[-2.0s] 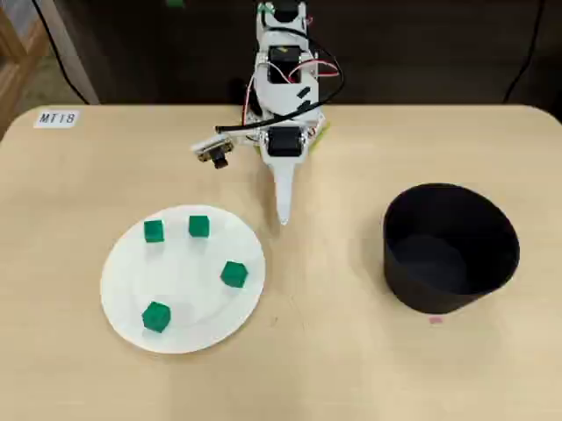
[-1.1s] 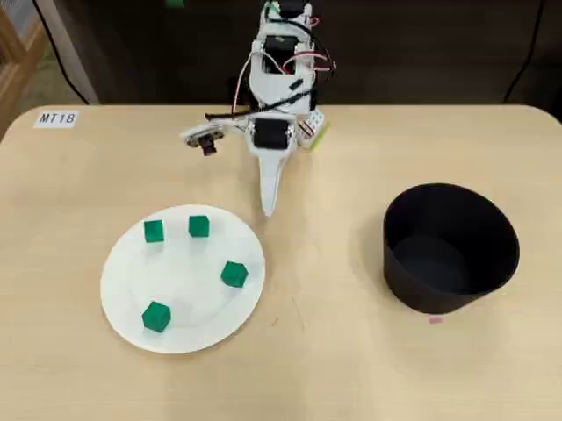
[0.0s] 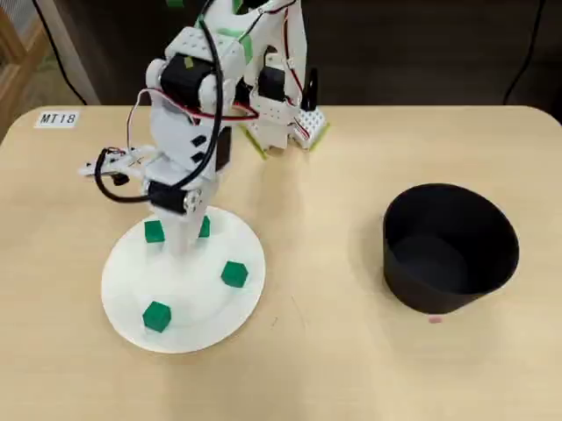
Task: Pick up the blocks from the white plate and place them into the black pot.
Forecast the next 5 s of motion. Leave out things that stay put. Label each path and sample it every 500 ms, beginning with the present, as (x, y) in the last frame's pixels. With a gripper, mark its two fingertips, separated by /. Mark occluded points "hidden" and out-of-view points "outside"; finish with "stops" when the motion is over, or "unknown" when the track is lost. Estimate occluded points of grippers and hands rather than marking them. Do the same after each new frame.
green cube: (156, 317) (156, 317) (156, 317) (156, 317) (155, 318) (174, 322) (349, 282) (483, 223) (454, 203) (450, 269) (452, 261)
gripper: (186, 248)/(180, 255) (187, 266)/(163, 302) (171, 284)/(142, 326) (175, 288)/(149, 329) (163, 309)/(153, 321) (147, 327)/(136, 340) (395, 302)/(406, 310) (488, 193)/(505, 196) (446, 205)/(460, 212) (449, 218)/(490, 237) (359, 231)/(359, 231)

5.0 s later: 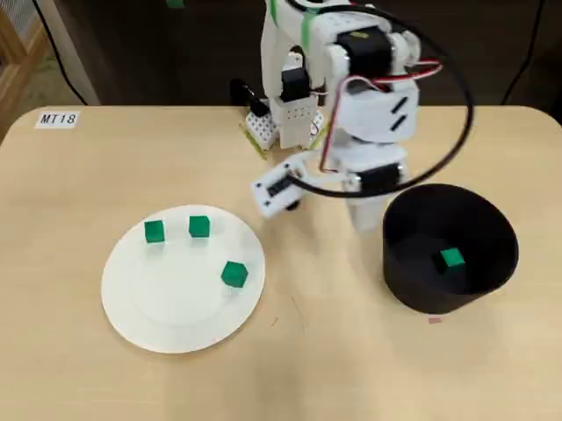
green cube: (234, 275) (234, 275) (234, 275) (234, 275) (234, 275) (231, 277) (228, 281) (365, 256) (452, 242) (448, 257) (456, 286)
gripper: (359, 231)/(359, 231) (238, 233)/(238, 233) (238, 241)/(238, 241) (239, 244)/(217, 274) (241, 256)/(217, 293) (238, 267)/(219, 296) (233, 275)/(226, 286) (343, 269)/(347, 277) (466, 243)/(480, 247) (438, 256)/(452, 262) (398, 247)/(399, 248)

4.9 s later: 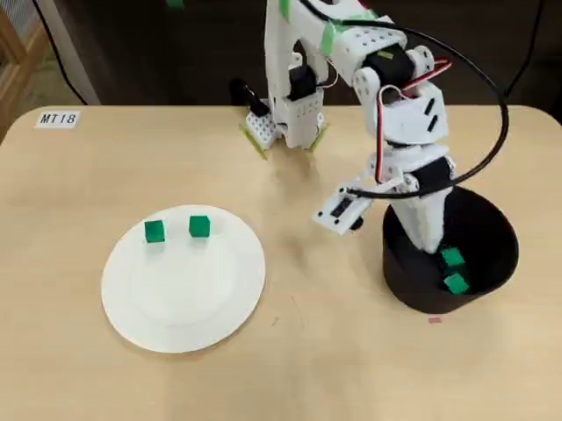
green cube: (199, 226) (199, 226) (199, 226) (199, 226) (199, 226) (199, 226) (200, 227) (200, 228) (201, 229) (203, 233) (299, 240)
gripper: (422, 250)/(431, 255) (215, 213)/(215, 213) (207, 220)/(207, 220) (203, 216)/(203, 216) (196, 214)/(192, 251) (192, 210)/(186, 243) (203, 192)/(197, 227) (208, 197)/(202, 234) (208, 203)/(201, 235) (206, 209)/(203, 219) (280, 252)/(280, 260)

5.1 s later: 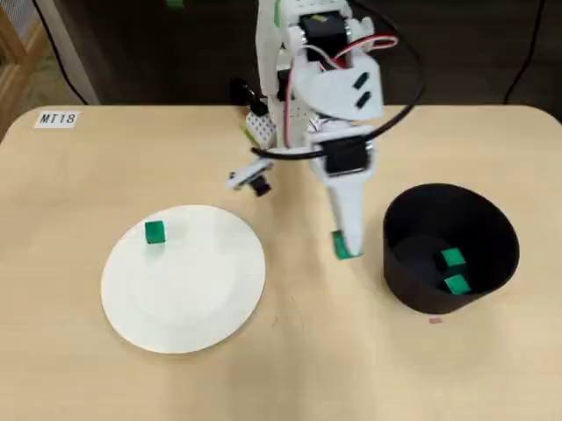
green cube: (456, 286) (456, 286) (456, 286) (462, 275) stops
green cube: (347, 243) (456, 214) (444, 224) (419, 273) stops
green cube: (154, 232) (154, 232) (154, 232) (154, 232) (154, 232) (154, 232) (154, 232) (154, 232) (154, 232) (203, 243) (284, 261)
gripper: (333, 250)/(336, 256) (455, 218)/(467, 220) (442, 226)/(465, 230) (410, 242)/(410, 242) (186, 255)/(186, 255) (179, 210)/(179, 210) (163, 214)/(142, 221) (174, 216)/(140, 231) (168, 231)/(141, 243) (161, 242)/(148, 247) (239, 284)/(233, 292)

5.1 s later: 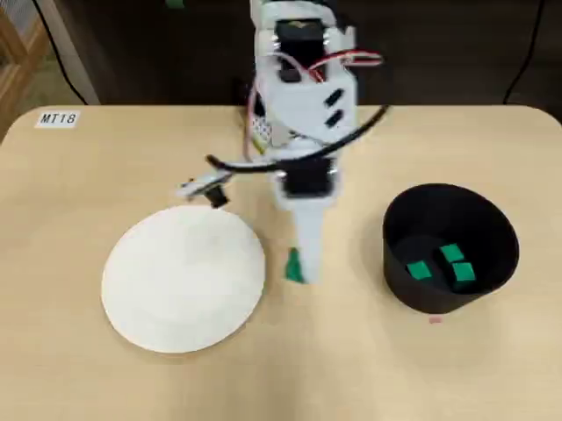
green cube: (419, 273) (419, 273) (419, 273) (413, 267) (405, 261) stops
green cube: (300, 265) (454, 205) (451, 223) (443, 282) (436, 279) stops
gripper: (301, 274)/(302, 282) (454, 210)/(469, 211) (452, 225)/(466, 228) (446, 228)/(454, 230) (288, 235)/(288, 235) (281, 217)/(281, 217) (271, 217)/(271, 217) (270, 221)/(270, 221) (280, 222)/(280, 222) stops

